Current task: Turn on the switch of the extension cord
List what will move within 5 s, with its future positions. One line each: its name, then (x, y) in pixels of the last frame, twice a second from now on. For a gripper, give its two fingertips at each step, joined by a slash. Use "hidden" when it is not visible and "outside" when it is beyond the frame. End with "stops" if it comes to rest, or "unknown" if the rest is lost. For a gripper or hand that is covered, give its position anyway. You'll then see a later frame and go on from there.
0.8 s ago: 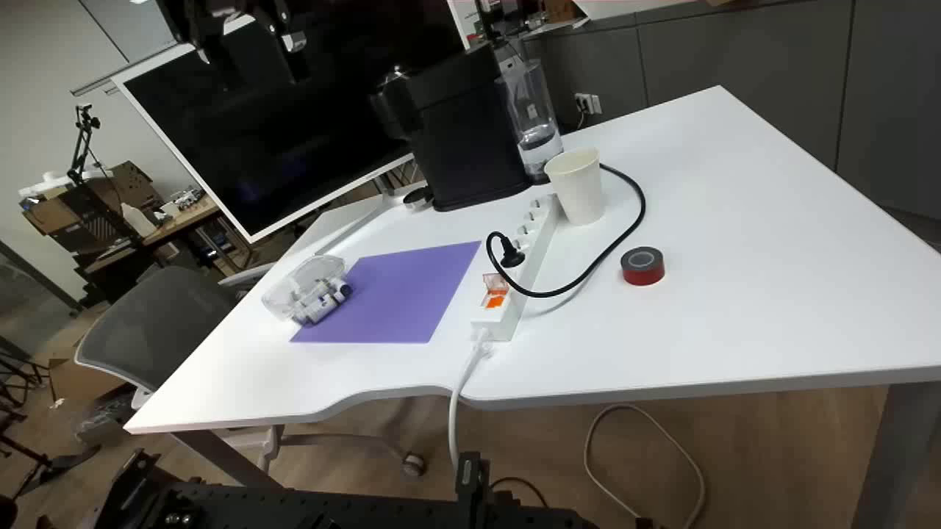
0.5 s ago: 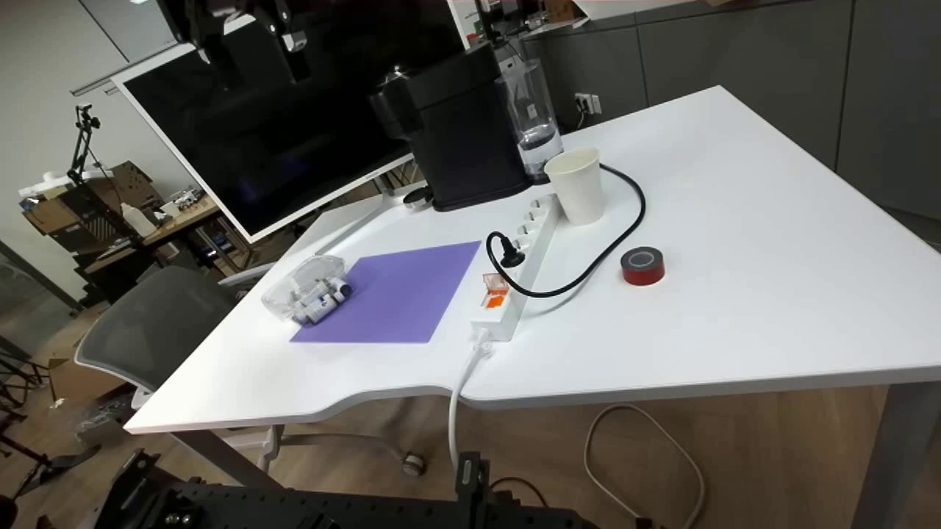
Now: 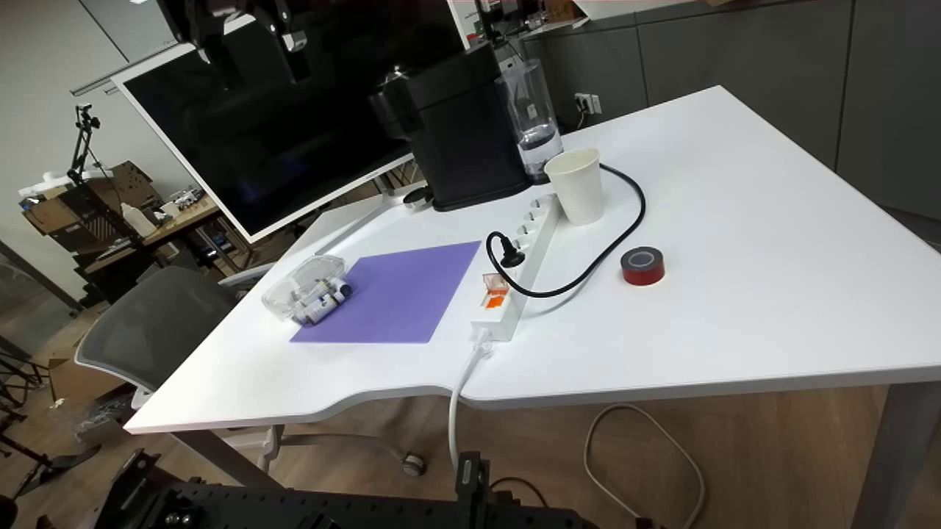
black robot gripper: (229, 88)/(300, 79) (286, 131)/(356, 110) (333, 175)/(400, 155) (380, 220)/(444, 201) (426, 264)/(487, 247) (461, 293)/(488, 289) (475, 302)/(483, 299) (488, 307)/(496, 304) (490, 303)/(498, 300) (496, 303)/(504, 301) (502, 304)/(509, 302)

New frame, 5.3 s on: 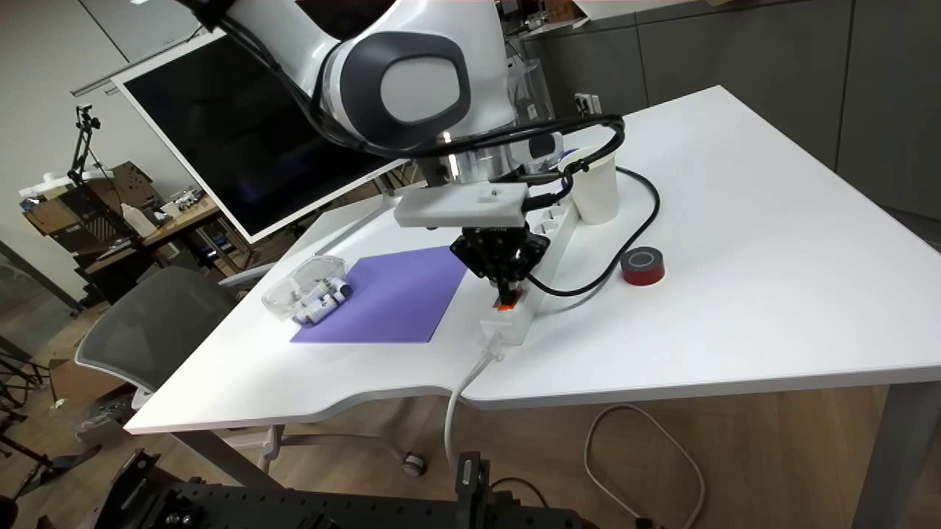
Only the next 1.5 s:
black robot gripper: (504, 306)/(512, 304) (486, 295)/(494, 293) (443, 260)/(471, 249) (399, 223)/(448, 202)

